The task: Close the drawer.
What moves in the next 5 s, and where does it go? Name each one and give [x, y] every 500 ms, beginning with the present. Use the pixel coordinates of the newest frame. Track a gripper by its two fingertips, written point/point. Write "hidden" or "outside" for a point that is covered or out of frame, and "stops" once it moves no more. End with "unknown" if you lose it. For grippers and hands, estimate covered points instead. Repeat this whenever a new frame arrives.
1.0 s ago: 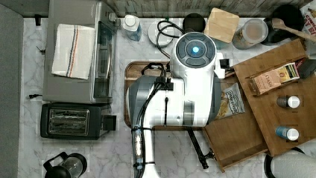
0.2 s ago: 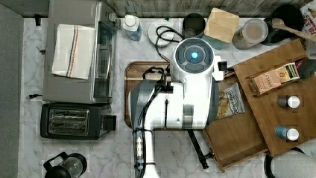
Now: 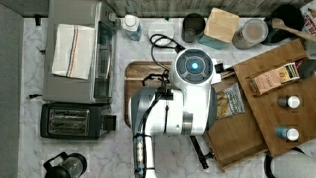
wooden drawer with black handle: [231, 119] [231, 119] [231, 119] [231, 119] [231, 119] [231, 119] [231, 119] [233, 119] [237, 117] [241, 116] [249, 112]
bag of potato chips: [222, 103] [222, 103] [222, 103] [222, 103] [222, 103] [222, 103] [222, 103] [224, 103] [227, 101] [230, 100] [238, 97]
robot gripper: [185, 87]/[189, 87] [176, 102]/[180, 100] [162, 124]/[164, 121] [155, 134]/[157, 130] [161, 137]/[162, 133] [169, 139]/[171, 135] [183, 139]/[184, 135] [193, 138]/[194, 134] [197, 137]/[198, 133] [202, 137]/[202, 133] [211, 134]/[211, 130]

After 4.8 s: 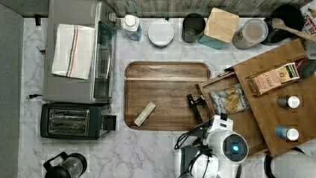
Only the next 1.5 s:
wooden drawer with black handle: [243, 115] [258, 108] [269, 103] [276, 99]
bag of potato chips: [233, 99] [247, 93] hidden hidden
robot gripper: [204, 136]/[205, 132] [220, 130]/[220, 126] [232, 126]/[232, 122] [240, 123]/[241, 119]

